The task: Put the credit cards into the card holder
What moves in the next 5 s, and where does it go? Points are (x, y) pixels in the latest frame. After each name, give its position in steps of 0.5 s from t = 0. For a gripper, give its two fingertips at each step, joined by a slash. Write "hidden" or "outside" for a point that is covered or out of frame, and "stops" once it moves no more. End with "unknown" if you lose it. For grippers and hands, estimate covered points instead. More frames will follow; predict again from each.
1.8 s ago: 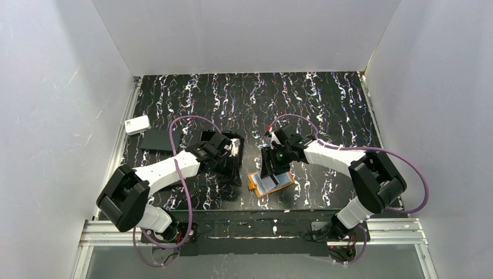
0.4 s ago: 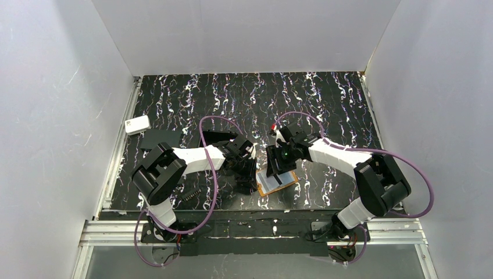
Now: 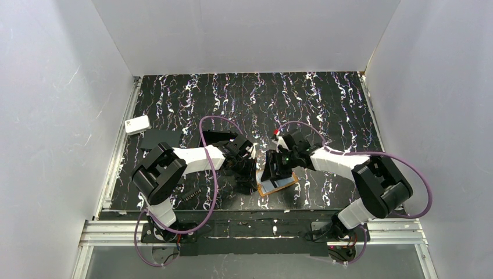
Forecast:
robot's left gripper: (255, 187)/(256, 187) (255, 187)/(256, 187) (255, 187)/(256, 187) (254, 188)/(255, 188) (250, 179)/(252, 179) (219, 147)/(237, 144) (223, 148)/(238, 144) (226, 148)/(242, 145) (232, 147)/(243, 143) (234, 147)/(238, 145) (232, 146)/(233, 146)
robot's right gripper: (261, 179)/(271, 180) (264, 177)/(274, 178) (264, 182)/(275, 180) (261, 181)/(272, 181) (267, 169)/(279, 168) (268, 171)/(280, 170) (249, 153)/(258, 154) (243, 153)/(248, 155) stops

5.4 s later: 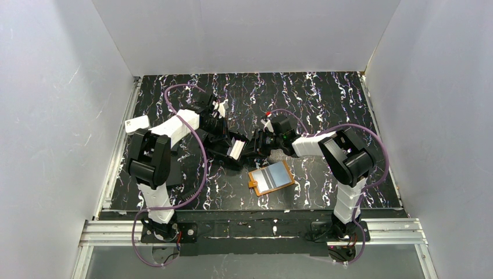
orange card holder: (272, 179) (272, 179) (272, 179) (270, 180) (262, 183) (259, 186) stops
grey card with black stripe: (264, 180) (264, 180) (264, 180) (262, 181) (254, 186) (251, 188) (248, 187) stops
grey card with black stripe: (236, 149) (230, 143) (227, 133) (229, 134) (244, 167) (249, 186) (248, 189) stops
robot's left gripper: (231, 146)/(232, 145) (228, 142)/(228, 141) (227, 130)/(228, 129) (251, 165)/(251, 165) (249, 174)/(250, 174) (247, 186)/(248, 186) stops
robot's right gripper: (242, 153)/(246, 155) (244, 153)/(249, 155) (267, 153)/(280, 153) (280, 179)/(288, 179) (273, 182)/(282, 182) (272, 185)/(278, 185) stops

